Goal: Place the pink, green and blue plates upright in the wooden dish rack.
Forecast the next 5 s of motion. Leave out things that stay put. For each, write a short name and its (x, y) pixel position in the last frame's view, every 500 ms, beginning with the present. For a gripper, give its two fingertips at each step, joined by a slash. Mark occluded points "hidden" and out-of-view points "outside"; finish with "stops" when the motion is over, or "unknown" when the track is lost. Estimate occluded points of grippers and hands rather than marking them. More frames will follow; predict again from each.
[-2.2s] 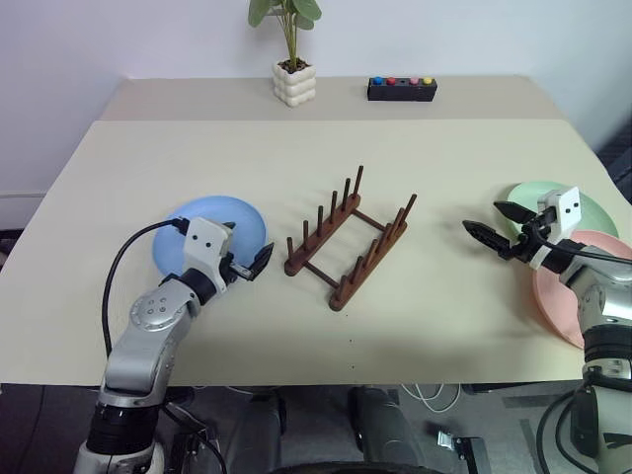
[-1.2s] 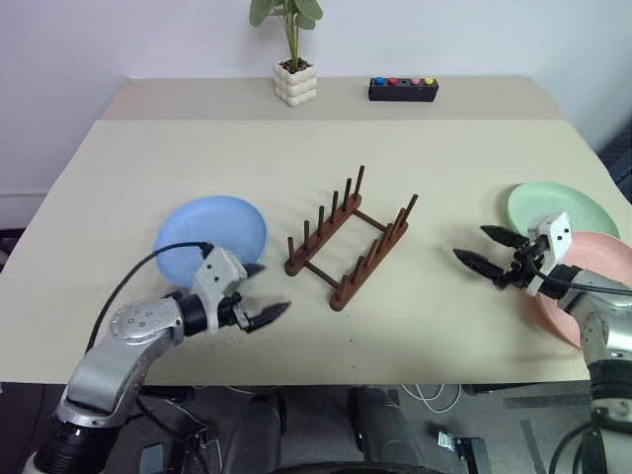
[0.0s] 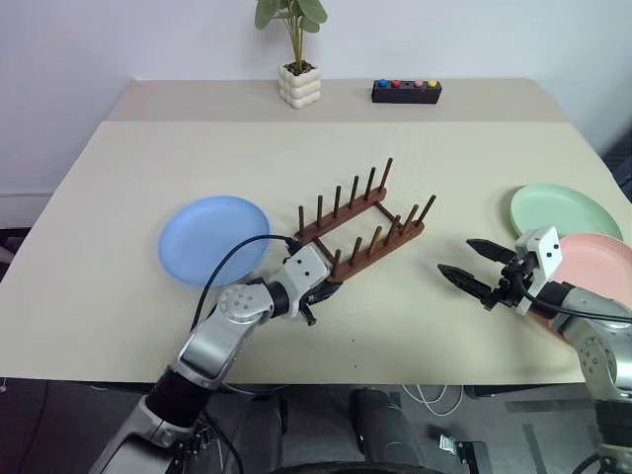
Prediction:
wooden dish rack: (362, 224) (394, 224) (403, 226) (403, 226) (401, 222) (399, 214) stops
pink plate: (600, 293) (604, 297) (604, 297) (604, 297) (604, 297) (604, 297) (604, 297) (604, 297) (603, 297) (601, 291) (596, 231)
left gripper: (336, 276)/(342, 283) (345, 258)/(351, 272) (340, 248)/(348, 271) (337, 255)/(345, 278) (354, 270)/(357, 275) (349, 252)/(353, 256) (345, 249)/(349, 253) (358, 262)/(360, 266) (379, 283)/(380, 286) stops
right gripper: (437, 265)/(466, 241) (438, 272)/(469, 249) (443, 278)/(476, 257) (444, 278)/(463, 264) (438, 269)/(442, 264) (435, 255)/(439, 252) (437, 256)/(441, 252) (471, 270)/(492, 259) (517, 294)/(557, 274) (523, 310)/(545, 300) (541, 258)/(549, 253)

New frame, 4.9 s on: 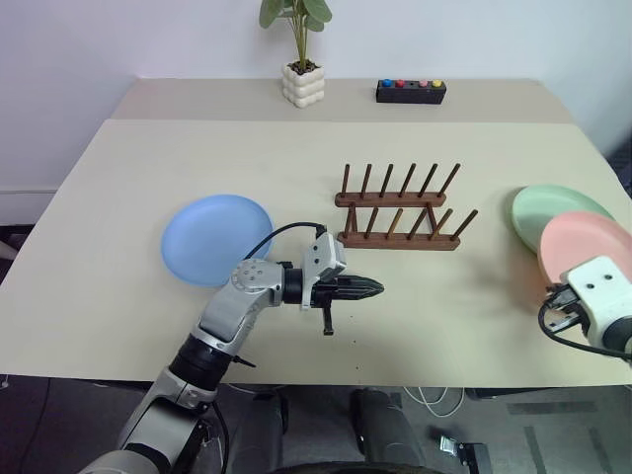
pink plate: (601, 272) (573, 71) (485, 101) (488, 123) (484, 144) (477, 166) (466, 178) (459, 176) (460, 177) (458, 176) (468, 179)
green plate: (569, 226) (565, 224) (571, 229) (571, 229) (571, 229) (571, 229) (565, 226) (560, 222) (575, 194) (578, 67) (417, 27)
left gripper: (383, 286)/(384, 289) (375, 276)/(377, 278) (354, 266)/(355, 269) (352, 264)/(354, 267) (351, 263)/(353, 266) (351, 263)/(353, 266) (354, 264)/(356, 267) (356, 264)/(358, 267) (355, 264)/(357, 267) (356, 264)/(357, 267) (348, 254)/(350, 258)
right gripper: (547, 289)/(553, 285) (517, 132)/(532, 125) (498, 117)/(517, 113) (507, 127)/(526, 127) (509, 138)/(526, 139) (518, 135)/(535, 138) (530, 168)/(558, 163) (528, 237)/(562, 221) (530, 221)/(545, 215) (530, 115)/(546, 109) (407, 62)/(443, 50)

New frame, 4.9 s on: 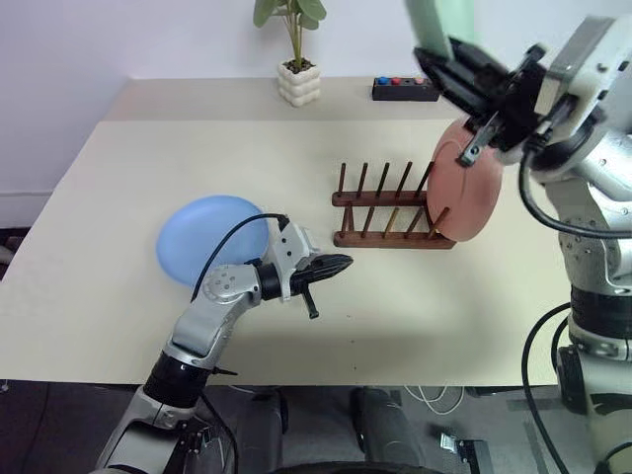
green plate: (444, 10) (419, 63) (422, 109) (425, 155) (418, 177) stops
blue plate: (215, 240) (215, 240) (215, 240) (215, 240) (215, 240) (215, 240) (215, 240) (215, 240) (214, 234) (280, 65) (316, 82)
left gripper: (352, 257)/(354, 261) (346, 250)/(348, 254) (343, 245)/(345, 249) (341, 240)/(343, 244) (341, 239)/(343, 243) (340, 239)/(342, 243) (170, 166)/(216, 177) (158, 233)/(193, 239) (162, 232)/(169, 232) (196, 20)/(204, 18) (235, 35)/(245, 35)
right gripper: (414, 49)/(447, 38) (414, 79)/(445, 72) (423, 101)/(447, 98) (432, 122)/(449, 124) (427, 115)/(447, 118) (423, 93)/(454, 91) (343, 199)/(370, 137) (338, 213)/(355, 144) (336, 216)/(354, 147) (306, 200)/(317, 133) (311, 184)/(313, 154)

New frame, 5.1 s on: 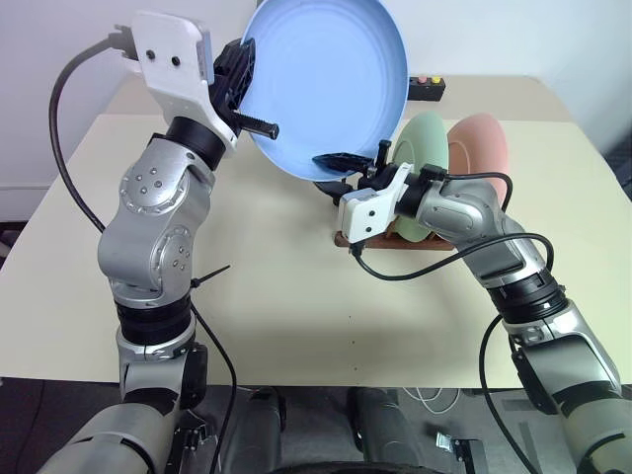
green plate: (418, 177) (417, 177) (416, 177) (412, 176) (412, 176) (412, 176) (416, 176) (434, 179) (439, 180) stops
blue plate: (323, 86) (326, 59) (331, 25) (354, 67) (365, 125) (365, 146) (363, 174) (361, 176) (367, 176) stops
left gripper: (243, 39)/(253, 39) (217, 93)/(240, 99) (184, 159)/(224, 173) (250, 216)/(287, 246) (280, 222)/(314, 256) (280, 221)/(314, 254) (279, 219)/(314, 252) (281, 219)/(315, 251) (289, 218)/(321, 251) (305, 226)/(334, 263) (321, 235)/(347, 274)
right gripper: (312, 181)/(312, 158) (314, 131)/(325, 120) (315, 74)/(340, 65) (352, 75)/(385, 76) (366, 111)/(391, 115) (364, 118)/(387, 121) (361, 120)/(382, 122) (367, 104)/(390, 103) (409, 96)/(432, 85) (432, 141)/(447, 133) (455, 187)/(462, 181)

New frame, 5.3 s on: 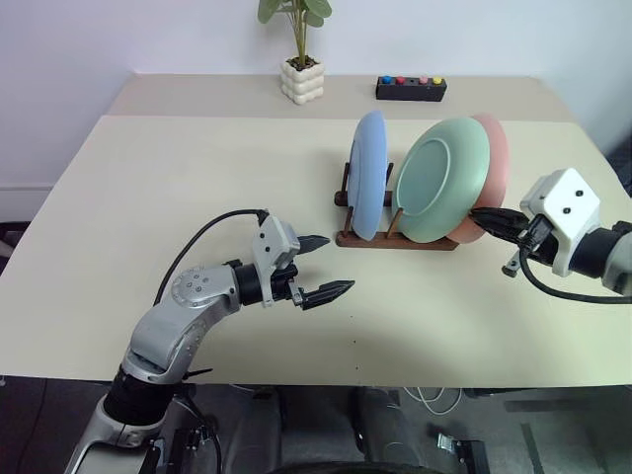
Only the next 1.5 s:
green plate: (440, 181) (428, 179) (422, 178) (422, 178)
left gripper: (331, 240)/(355, 281) (330, 239)/(355, 281) (329, 238)/(354, 279) (320, 228)/(348, 267)
right gripper: (468, 214)/(471, 209) (451, 211)/(454, 206) (488, 148)/(491, 143) (589, 60)/(595, 52)

